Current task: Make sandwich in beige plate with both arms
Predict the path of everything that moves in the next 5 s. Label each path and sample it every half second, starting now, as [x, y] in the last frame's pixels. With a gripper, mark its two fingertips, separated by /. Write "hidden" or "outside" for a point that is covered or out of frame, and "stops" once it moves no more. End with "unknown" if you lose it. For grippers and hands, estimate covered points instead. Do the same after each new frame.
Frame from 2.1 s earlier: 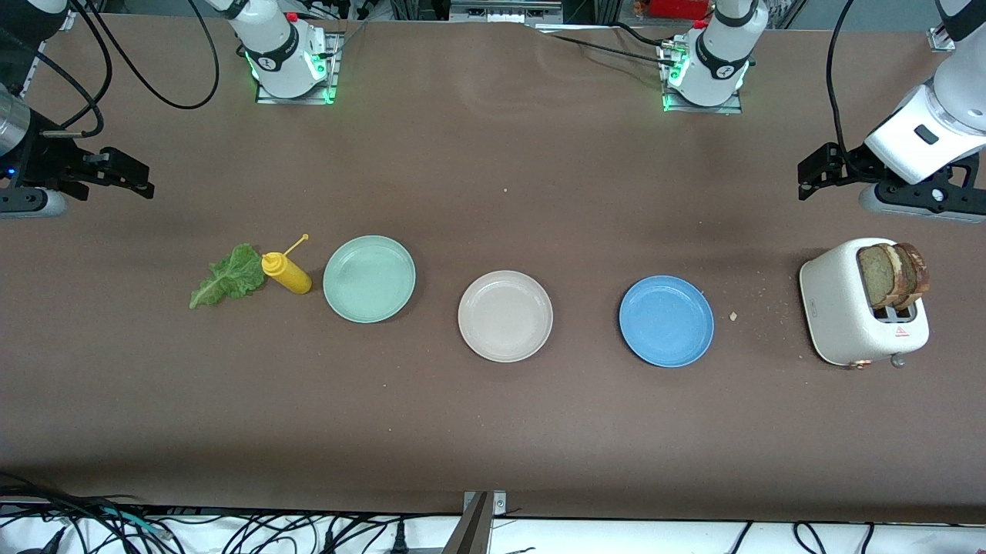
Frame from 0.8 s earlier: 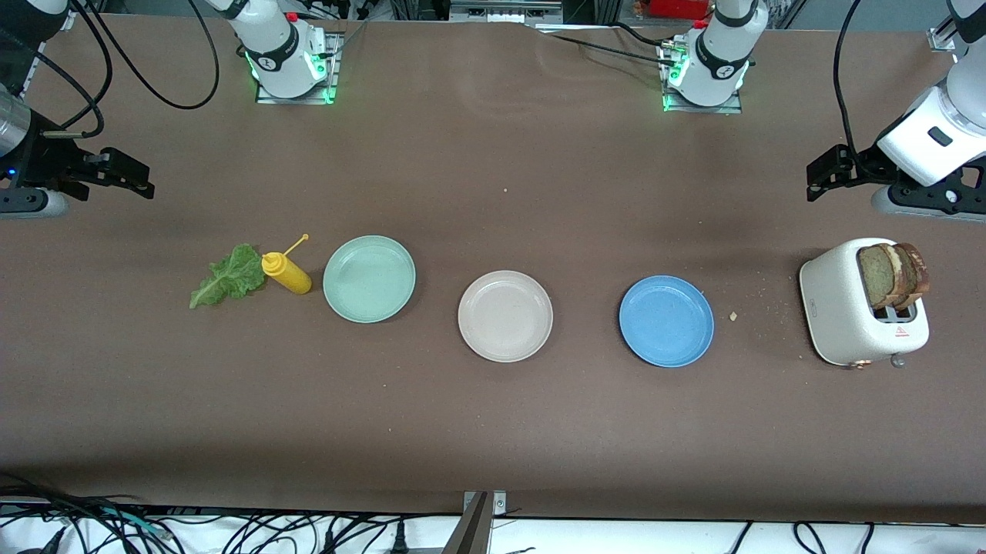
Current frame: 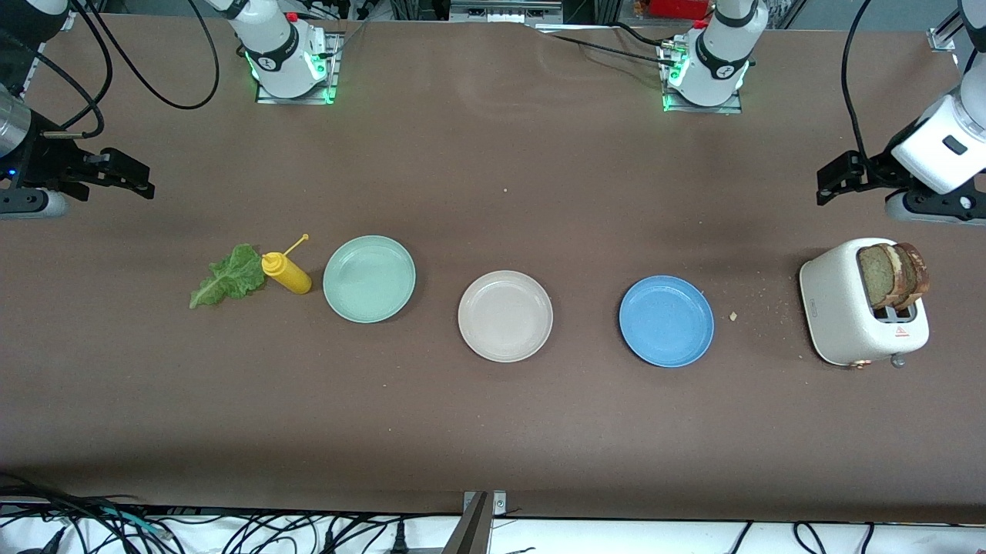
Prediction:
bread slice: [872, 280] [872, 280] [872, 280] [872, 280] [873, 278] [870, 271] [799, 263] [659, 270] [586, 291] [543, 305] [525, 312]
robot's left gripper: [821, 198]/[884, 203] [859, 233]/[915, 230] [871, 277]/[923, 275] [862, 273]/[908, 272] [879, 267]/[886, 267] [900, 253]/[905, 253] [824, 248]/[829, 249] [673, 256]/[677, 257] [598, 284]/[601, 285] [550, 301]/[553, 301] [539, 307]/[542, 307]

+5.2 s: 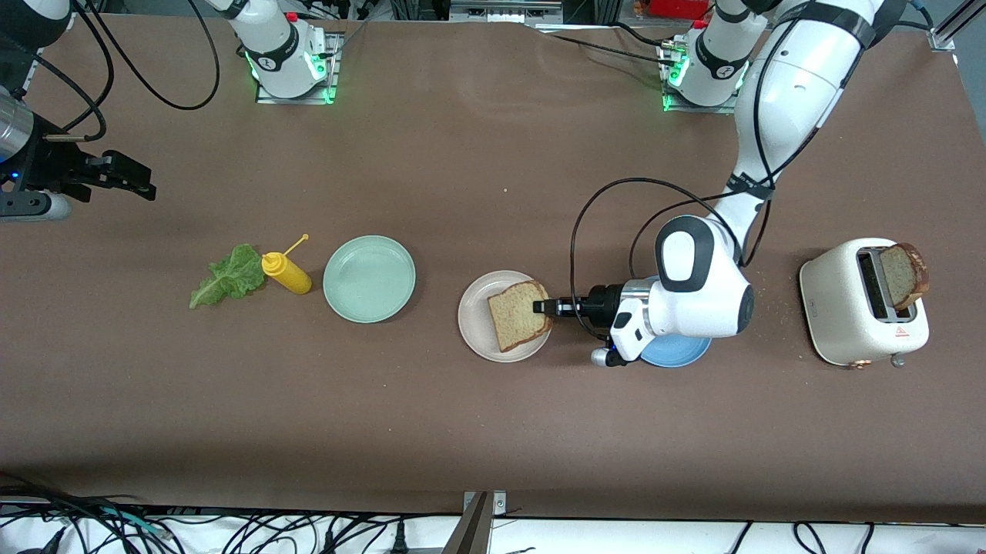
robot's left gripper: [533, 306]/[536, 306] [516, 301]/[518, 301] [516, 302]/[518, 302] [517, 303]/[528, 307] [542, 304]/[567, 319] [602, 301]/[629, 320] [664, 280]/[699, 307] [736, 238]/[788, 264] [791, 208]/[849, 229] [826, 203]/[889, 219] [837, 182]/[901, 198]
robot's right gripper: [90, 196]/[150, 195] [90, 196]/[150, 195] [90, 196]/[150, 195] [91, 195]/[151, 194] [93, 197]/[153, 195] [95, 198]/[155, 197] [95, 200]/[153, 195] [80, 223]/[124, 198] [110, 261]/[136, 221] [145, 289]/[159, 243] [165, 302]/[172, 253]

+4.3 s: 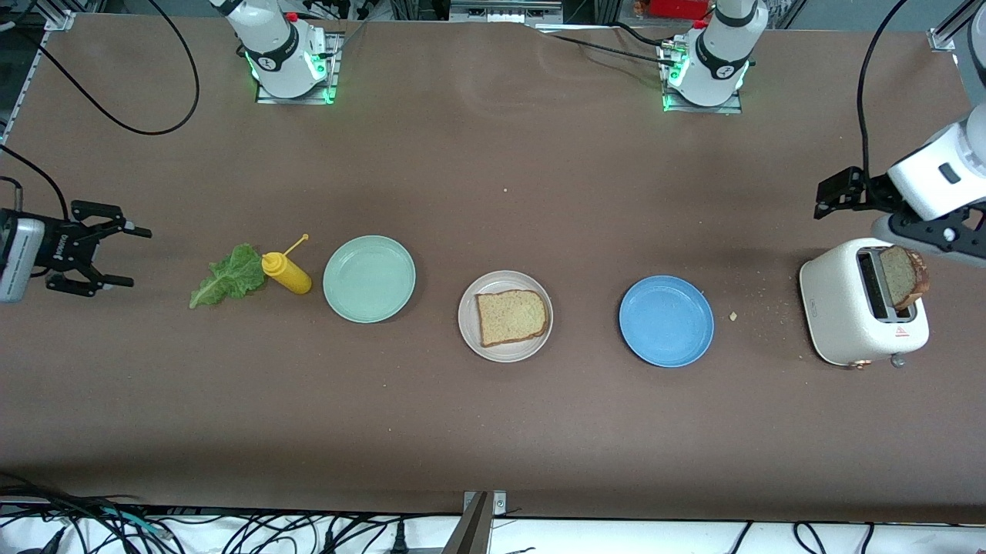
robot's left gripper: [817, 212]/[879, 230] [837, 182]/[902, 198] stops
robot's right gripper: [132, 280]/[149, 235] [156, 300]/[167, 253] [182, 311]/[186, 263] [203, 315]/[207, 269] [221, 318]/[224, 274] [221, 318]/[223, 273] [234, 317]/[235, 274] [249, 313]/[249, 270] [269, 303]/[267, 261] [274, 298]/[272, 257] [288, 294]/[284, 254]

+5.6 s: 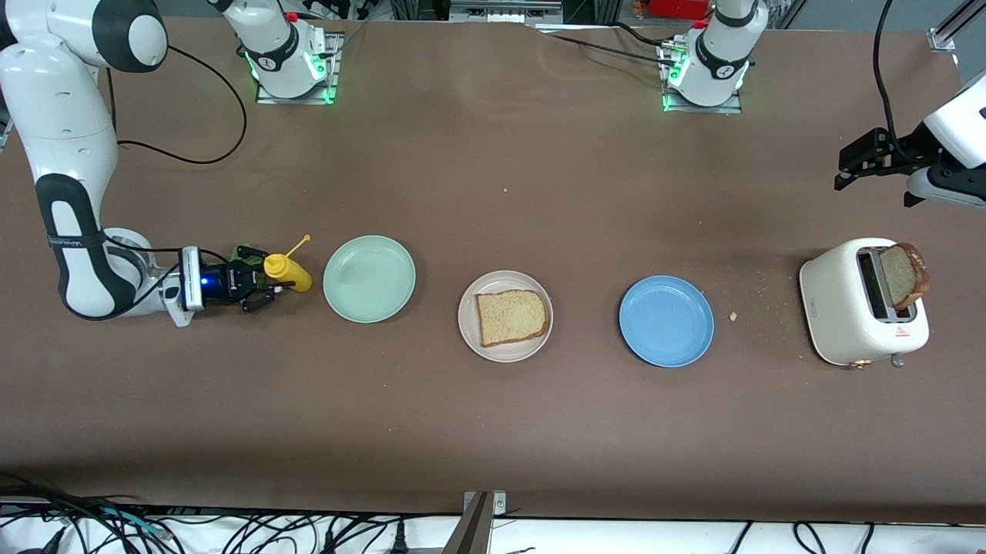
yellow mustard bottle: [288, 272] [280, 282] [269, 296] [264, 308] [277, 304] [326, 297] [389, 289] [406, 278] [422, 267] stops
robot's right gripper: [294, 282]/[292, 263] [286, 285]/[285, 280] [275, 296]/[275, 294] [268, 311]/[267, 309] [286, 311]/[286, 309] [327, 297]/[328, 295] [373, 288]/[373, 287] [408, 271]/[409, 270] [427, 268]/[427, 267] stops

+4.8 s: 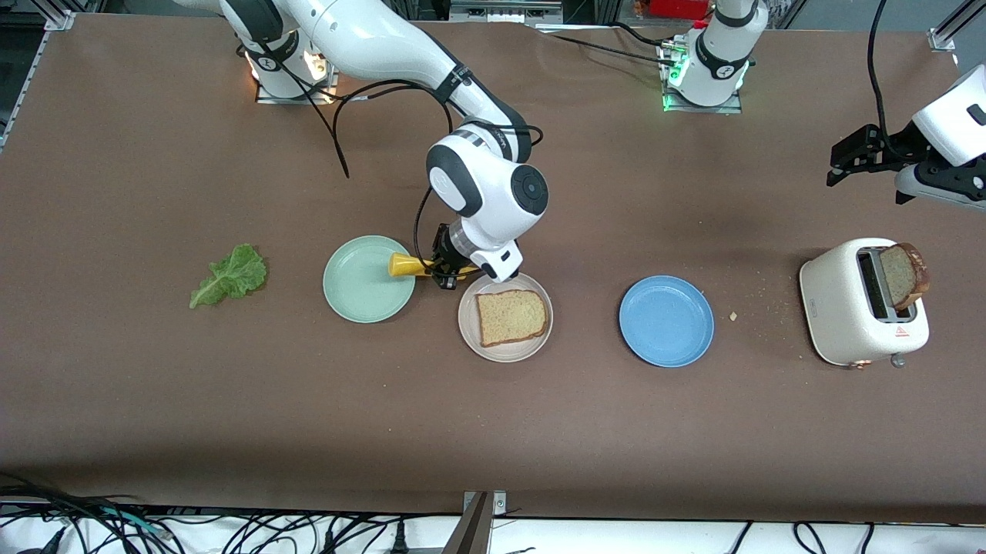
yellow mustard bottle: [424, 266] [406, 269] [354, 288] [303, 307] [276, 312] [271, 304] [274, 292] [284, 287] [292, 285] stops
robot's right gripper: [428, 272]/[428, 271] [420, 273]/[420, 271] [380, 292]/[380, 291] [316, 311]/[317, 309] [279, 319]/[278, 318] [280, 307]/[279, 304] [274, 296]/[273, 294] [292, 287]/[292, 284] [299, 285]/[299, 282] [299, 290]/[296, 273] [263, 297]/[252, 255]

